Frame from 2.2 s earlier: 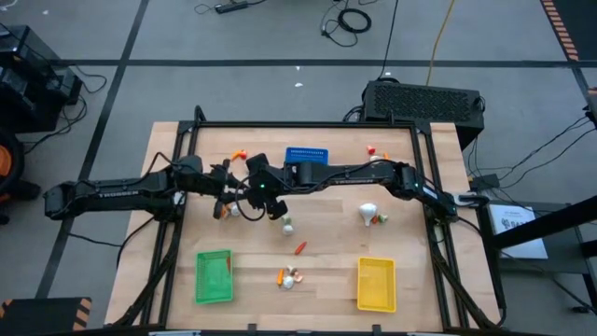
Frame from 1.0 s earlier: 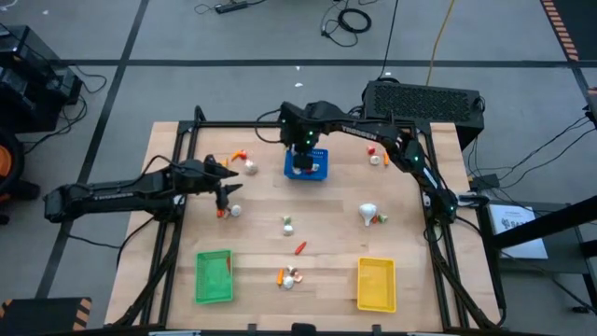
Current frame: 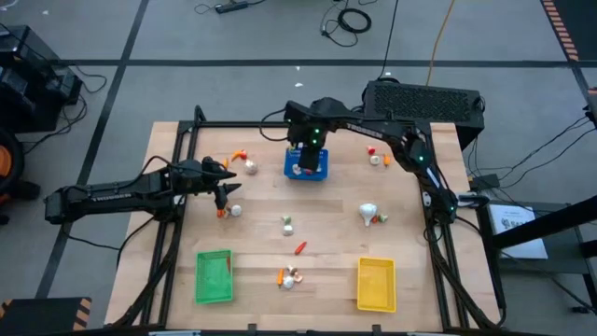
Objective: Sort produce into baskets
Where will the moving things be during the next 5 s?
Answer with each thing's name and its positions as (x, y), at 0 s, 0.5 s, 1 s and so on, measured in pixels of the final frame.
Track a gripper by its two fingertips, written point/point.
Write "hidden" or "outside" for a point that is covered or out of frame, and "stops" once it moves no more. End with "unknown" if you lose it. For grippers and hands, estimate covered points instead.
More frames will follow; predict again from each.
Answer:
robot's right gripper: (308, 157)/(309, 152) (302, 208)/(301, 203) (290, 264)/(285, 258) (292, 280)/(283, 267) (296, 287)/(290, 276) (297, 278)/(292, 268) (297, 279)/(294, 268) (297, 276)/(296, 266) (296, 277)/(298, 267) stops

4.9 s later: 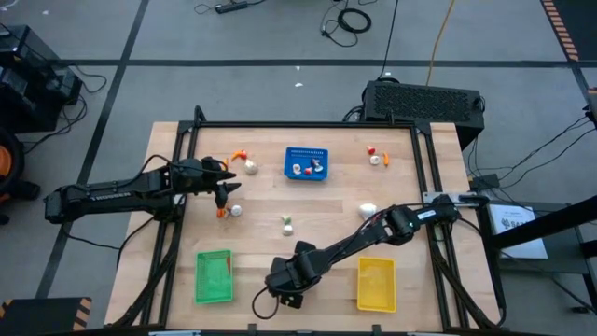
robot's left gripper: (236, 176)/(241, 184) (236, 176)/(241, 184) (236, 176)/(241, 184) (236, 176)/(241, 184) (236, 176)/(241, 184) (236, 176)/(241, 184) (236, 175)/(241, 184) (236, 175)/(241, 184) (237, 176)/(241, 184) (251, 184)/(252, 194) (260, 182)/(261, 193)
robot's right gripper: (293, 280)/(296, 270) (297, 279)/(300, 269) (296, 278)/(299, 268) (297, 281)/(300, 271) (303, 265)/(304, 261) (292, 201)/(293, 197) (299, 158)/(301, 153) (301, 153)/(306, 146) (328, 163)/(332, 154) (350, 172)/(355, 165) (359, 170)/(366, 164)

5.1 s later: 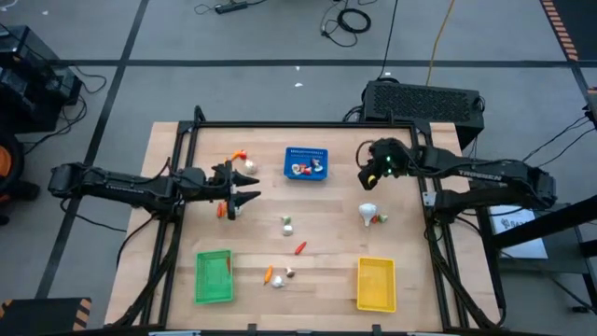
robot's right gripper: (361, 167)/(367, 162) (371, 152)/(378, 150) (369, 150)/(375, 147) (368, 150)/(375, 147) (365, 154)/(372, 151) (366, 153)/(372, 151) (361, 153)/(364, 151) (323, 169)/(325, 167) (316, 162)/(318, 159) (309, 164)/(313, 160) (310, 171)/(314, 164)

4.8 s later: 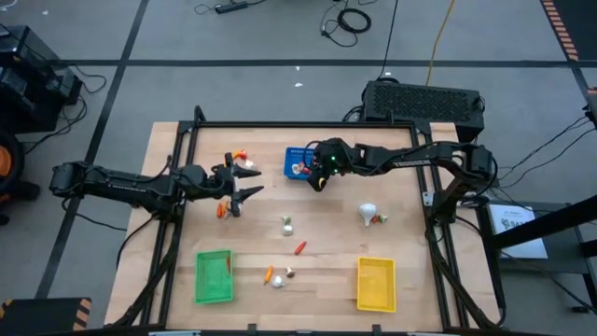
green-capped toy mushroom: (382, 218) (382, 218) hidden hidden hidden hidden hidden (316, 163) (306, 155) (304, 153) (303, 161)
robot's right gripper: (308, 167)/(313, 161) (334, 196)/(338, 189) (378, 230)/(382, 221) (384, 226)/(387, 217) (380, 223)/(382, 214) (380, 219)/(381, 214) (382, 206)/(383, 203) (312, 163)/(314, 160) (302, 157)/(304, 154) (302, 154)/(304, 151) (300, 156)/(306, 148)

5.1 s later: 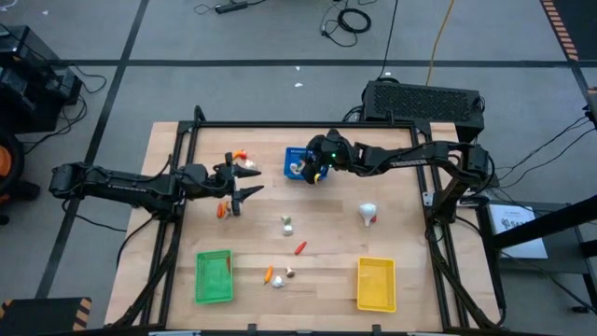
robot's right gripper: (299, 157)/(306, 148) (287, 203)/(289, 192) (273, 218)/(275, 207) (279, 222)/(282, 212) (283, 221)/(288, 212) (288, 220)/(293, 211) (285, 220)/(288, 210) (285, 218)/(288, 208) (288, 216)/(289, 211) (294, 172)/(297, 167) (302, 159)/(306, 153)

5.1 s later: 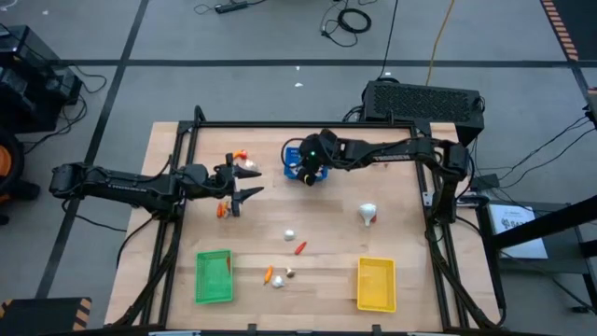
robot's left gripper: (262, 175)/(264, 187) (262, 175)/(264, 187) (262, 175)/(264, 187) (264, 182)/(264, 195) (264, 185)/(264, 198) (264, 187)/(264, 200) (262, 192)/(262, 205) stops
robot's right gripper: (302, 159)/(307, 152) (295, 175)/(301, 164) (289, 232)/(292, 219) (276, 263)/(279, 248) (272, 272)/(274, 256) (274, 276)/(273, 260) (281, 288)/(278, 273) (289, 282)/(287, 268) (289, 279)/(288, 268) (287, 274)/(286, 268) (292, 241)/(292, 235)

